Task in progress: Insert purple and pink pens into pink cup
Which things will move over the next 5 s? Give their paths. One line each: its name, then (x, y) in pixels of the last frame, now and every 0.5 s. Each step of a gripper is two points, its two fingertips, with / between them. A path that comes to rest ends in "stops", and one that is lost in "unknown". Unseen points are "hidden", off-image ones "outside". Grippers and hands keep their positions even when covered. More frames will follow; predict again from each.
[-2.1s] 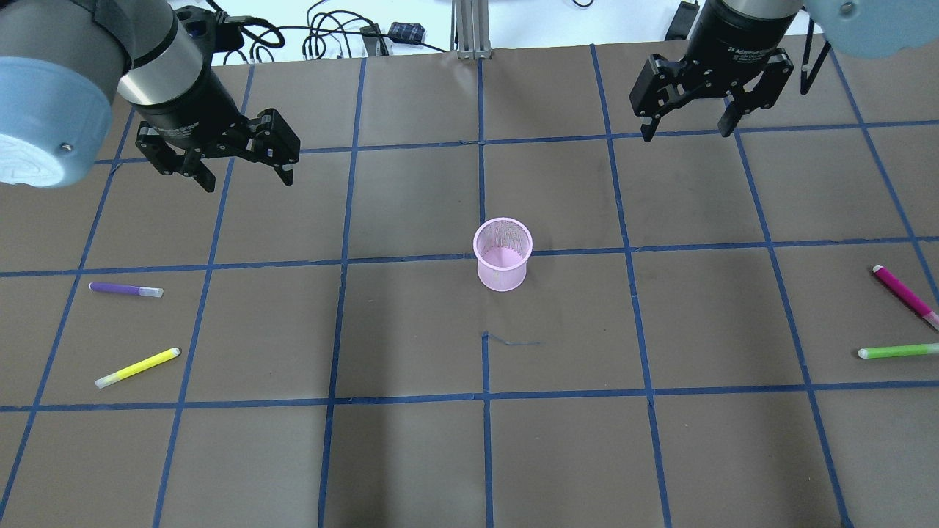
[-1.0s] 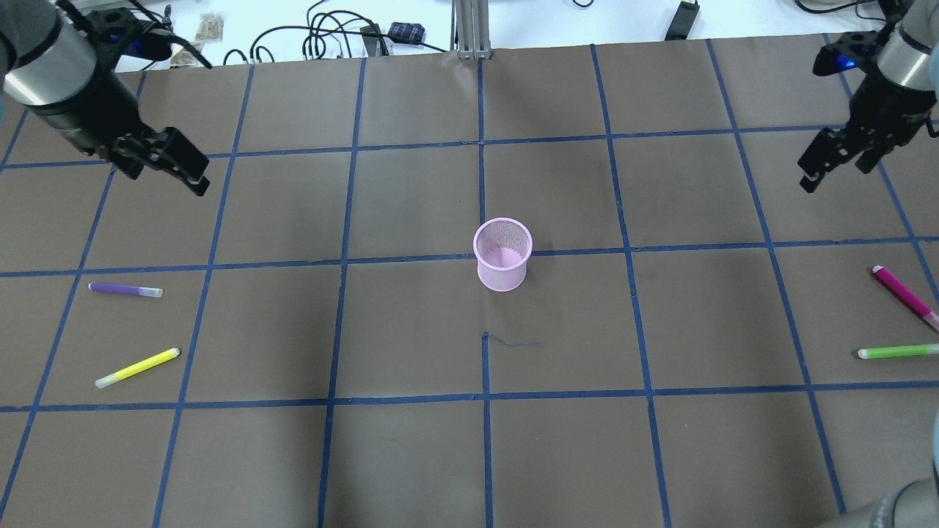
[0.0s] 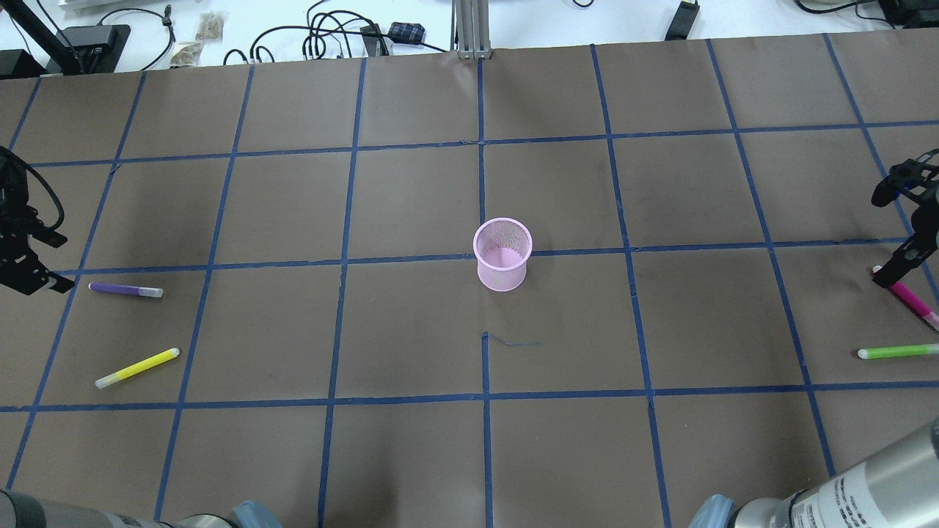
purple pen: (126, 290) (126, 290) (126, 290) (126, 290) (126, 290) (129, 279) (117, 255) (107, 224) (133, 207) (189, 201) (249, 196)
pink pen: (908, 298) (909, 296) (914, 284) (885, 209) (728, 162) (575, 157) (507, 184) (489, 199) hidden hidden hidden
robot's left gripper: (64, 244)/(71, 285) (85, 245)/(78, 292) (102, 250)/(95, 294) (113, 260)/(109, 300) (120, 270)/(118, 295) (119, 277)/(118, 287) (96, 260)/(96, 264) (89, 228)/(90, 231) (116, 210)/(119, 211) (165, 210)/(169, 209) (245, 202)/(249, 198)
robot's right gripper: (881, 281)/(916, 251) (879, 285)/(904, 262) (892, 271)/(898, 265) (863, 194)/(871, 188) (701, 137)/(709, 130) (550, 129)/(559, 124) (477, 161)/(488, 156) (468, 167)/(478, 162) (465, 179)/(475, 174) (475, 205)/(484, 200) (481, 221)/(490, 216)

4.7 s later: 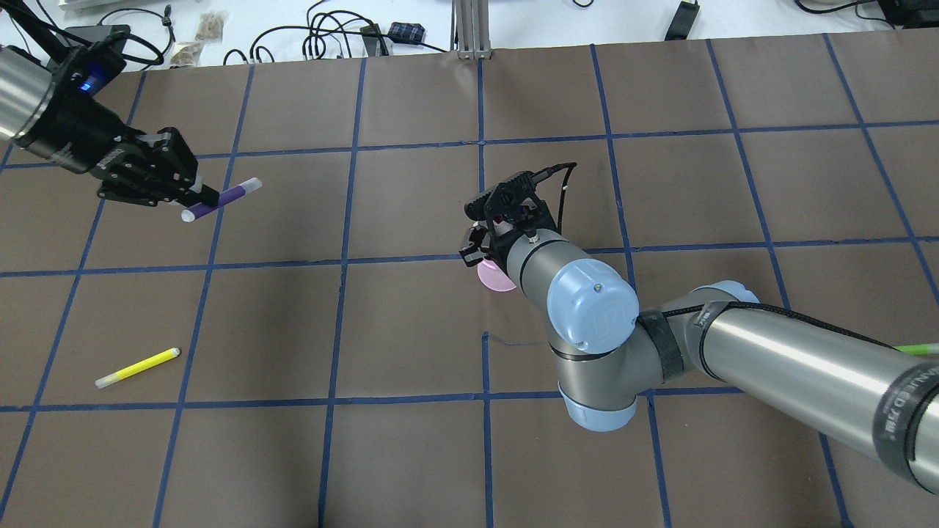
purple pen: (222, 199) (272, 194) (302, 197) (362, 206) (422, 214) (466, 225) (485, 236) (490, 246) (495, 256) stops
robot's left gripper: (208, 206)/(212, 204) (265, 198)/(269, 194) (296, 201)/(300, 197) (364, 214)/(368, 209) (433, 225)/(436, 219) (459, 219)/(462, 214) (487, 239)/(490, 234) (489, 247)/(495, 235) (465, 251)/(493, 205) (385, 206)/(429, 168) (272, 177)/(336, 161)
robot's right gripper: (479, 216)/(488, 211) (481, 222)/(492, 216) (482, 221)/(524, 200) (517, 202)/(570, 181) (569, 153)/(629, 138) (602, 152)/(668, 141) (616, 152)/(684, 143) (618, 153)/(685, 143) (617, 152)/(684, 142) (615, 144)/(683, 135) (627, 139)/(697, 130)

